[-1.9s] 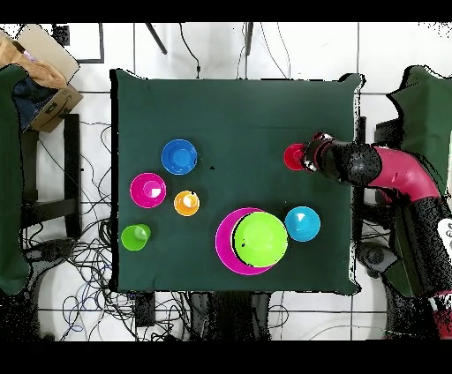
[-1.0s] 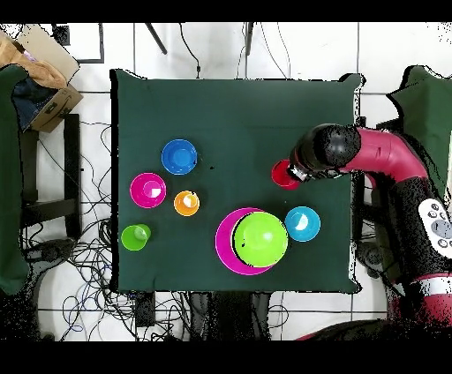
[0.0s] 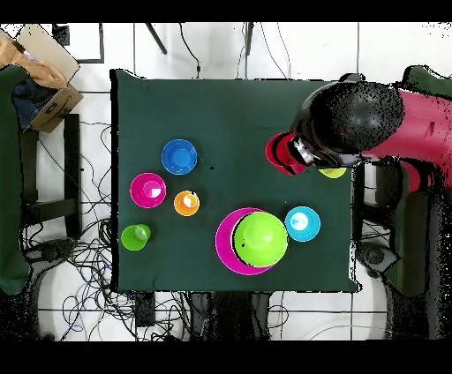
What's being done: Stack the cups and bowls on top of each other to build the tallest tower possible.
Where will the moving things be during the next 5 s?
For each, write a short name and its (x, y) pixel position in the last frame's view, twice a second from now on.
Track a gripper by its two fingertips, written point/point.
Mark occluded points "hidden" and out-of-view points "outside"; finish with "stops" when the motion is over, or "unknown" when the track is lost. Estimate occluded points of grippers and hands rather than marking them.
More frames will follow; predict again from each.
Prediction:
red cup: (282, 150) (281, 155) (274, 165) (262, 176) (257, 181) (258, 183) (260, 183) (260, 185) (257, 188) (250, 189) (250, 190)
robot gripper: (290, 147)/(295, 143) (289, 151)/(294, 147) (282, 162)/(287, 158) (271, 174)/(276, 170) (267, 179)/(272, 175) (267, 181)/(272, 177) (269, 181)/(274, 177) (269, 183)/(274, 179) (267, 187)/(272, 183) (259, 188)/(264, 184) (259, 189)/(264, 185)

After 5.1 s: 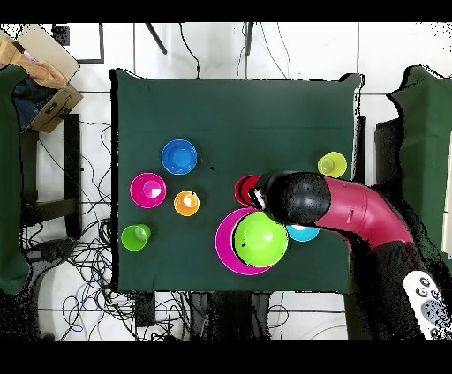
red cup: (250, 191) (256, 198) (259, 202) (266, 207) (273, 207) (277, 221) (281, 237) (273, 242) (265, 242) (268, 246) (273, 250)
robot gripper: (259, 189)/(264, 185) (264, 196)/(269, 192) (268, 200)/(273, 195) (274, 205)/(279, 200) (282, 205)/(287, 201) (285, 219)/(290, 215) (290, 235)/(295, 231) (282, 240)/(287, 236) (273, 240)/(278, 237) (275, 244)/(280, 241) (281, 248)/(286, 245)

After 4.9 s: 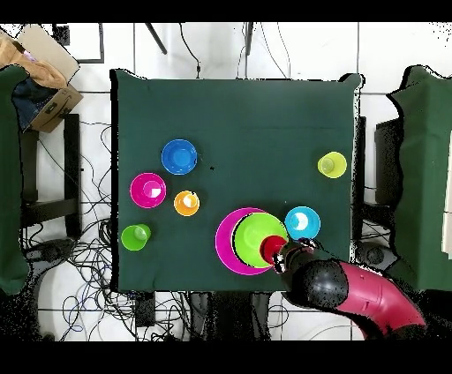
red cup: (273, 249) (273, 253) (262, 252) (253, 250) (250, 249) (251, 250) (251, 254) (252, 256) (253, 257) (258, 257) (266, 262)
green funnel: (260, 239) (264, 241) (262, 240) (261, 239) (261, 239) (261, 239) (259, 245) (259, 247) (258, 247) (260, 249) (261, 256)
robot gripper: (281, 248)/(286, 244) (281, 251)/(286, 248) (270, 249)/(275, 245) (261, 247)/(266, 244) (257, 246)/(262, 242) (258, 247)/(263, 243) (258, 251)/(263, 248) (260, 253)/(265, 250) (261, 254)/(266, 251) (262, 256)/(273, 248) (259, 258)/(275, 246)

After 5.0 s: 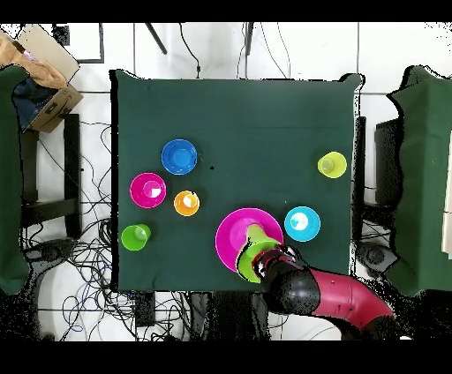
red cup: (266, 262) (265, 263) (264, 262) (263, 261) (256, 266) (250, 268) (259, 264) (251, 267) (256, 265) (256, 266) (252, 267)
green funnel: (261, 256) (263, 255) (264, 255) (265, 255) (255, 257) (248, 259) (263, 256) (250, 258) (259, 256) (259, 257) (252, 258)
robot gripper: (259, 258)/(275, 246) (261, 258)/(277, 246) (256, 254)/(273, 242) (250, 242)/(266, 230) (249, 235)/(264, 222) (247, 229)/(263, 216) (256, 218)/(274, 203) (290, 198)/(311, 180) (313, 179)/(334, 160) (332, 164)/(351, 146) (337, 165)/(355, 147)

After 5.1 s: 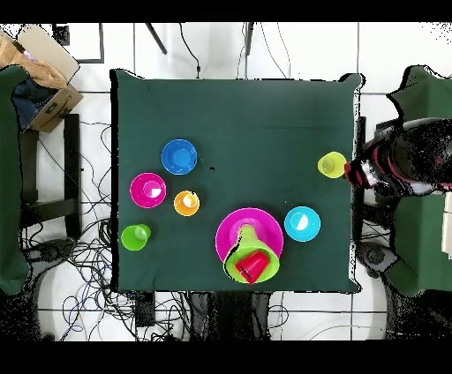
green funnel: (251, 258) (263, 255) (255, 256) (258, 255) (252, 256) (259, 254) (256, 254) (257, 254) (256, 254) (251, 254) (257, 253)
robot gripper: (338, 166)/(355, 148) (338, 168)/(355, 150) (337, 169)/(354, 152) (335, 170)/(352, 152) (330, 169)/(347, 152) (322, 168)/(338, 152) (313, 173)/(328, 158) (299, 188)/(314, 173) (285, 202)/(300, 188) (273, 211)/(288, 198) (267, 216)/(283, 204)

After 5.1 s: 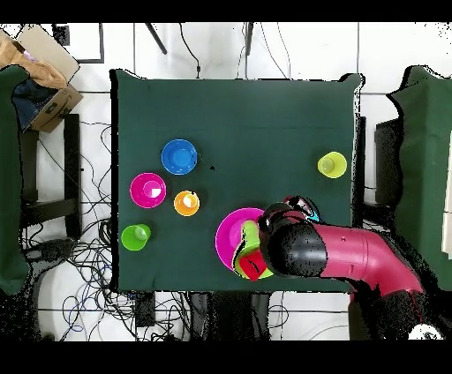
green funnel: (259, 253) (249, 253) (256, 252) (249, 253) (257, 251) (252, 252) (256, 251) (252, 251) (255, 251) hidden hidden
robot gripper: (266, 217)/(282, 205) (266, 222)/(282, 209) (264, 224)/(279, 212) (245, 219)/(262, 207) (220, 199)/(239, 190) (212, 189)/(230, 179) (205, 188)/(223, 178) (192, 193)/(210, 184) (185, 198)/(203, 189) (180, 199)/(199, 192) (177, 199)/(195, 191)

